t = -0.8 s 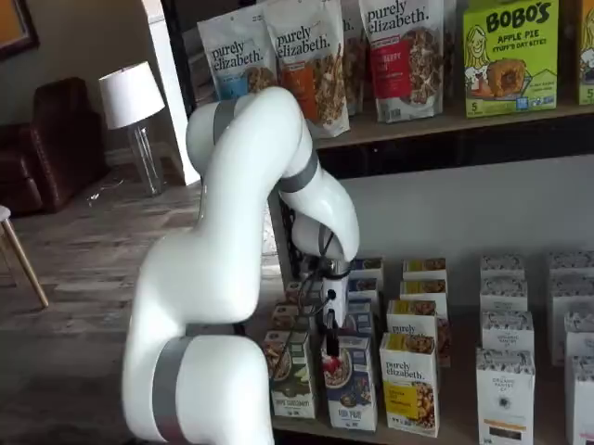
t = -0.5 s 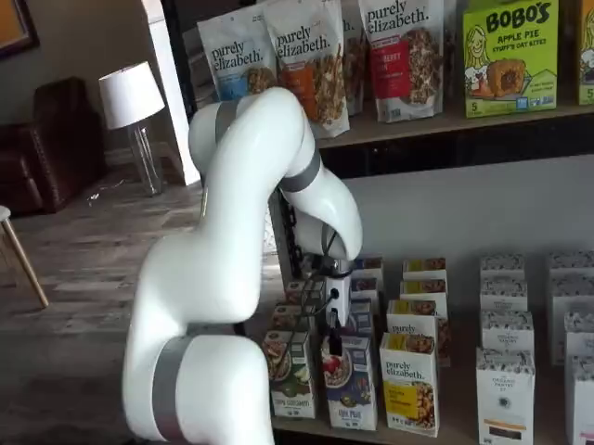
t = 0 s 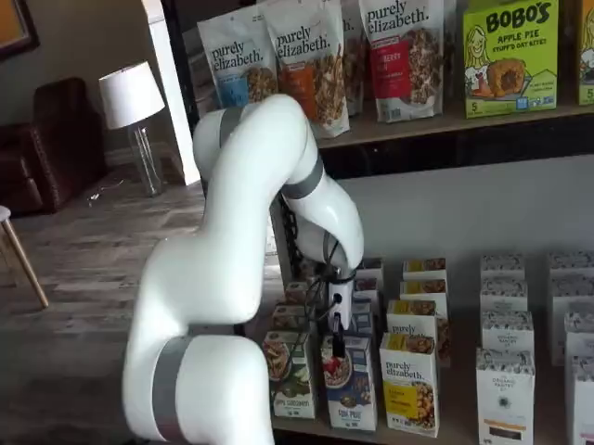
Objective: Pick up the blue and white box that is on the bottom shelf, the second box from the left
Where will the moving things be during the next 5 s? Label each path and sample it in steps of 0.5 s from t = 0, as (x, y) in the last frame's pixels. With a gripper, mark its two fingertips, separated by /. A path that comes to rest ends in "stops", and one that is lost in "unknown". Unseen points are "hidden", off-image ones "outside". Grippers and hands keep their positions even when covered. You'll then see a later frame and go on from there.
gripper: (339, 351)/(344, 325) (340, 356)/(346, 328) (342, 358)/(348, 331) (341, 353)/(346, 326) (343, 357)/(348, 331) (344, 364)/(350, 338) (345, 367)/(350, 340) (347, 365)/(351, 345) (347, 365)/(350, 348) (345, 364)/(348, 349) (339, 362)/(342, 347)

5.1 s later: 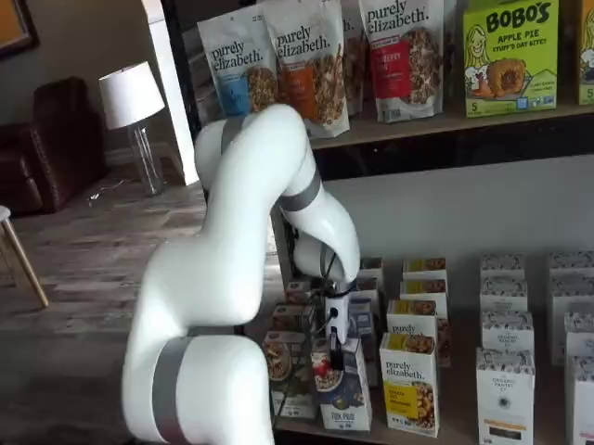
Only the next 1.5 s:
blue and white box: (342, 384) (335, 386) (327, 390) (314, 387)
gripper: (337, 362)/(341, 347) (330, 362)/(334, 347) (322, 365)/(327, 350) (308, 364)/(313, 347)

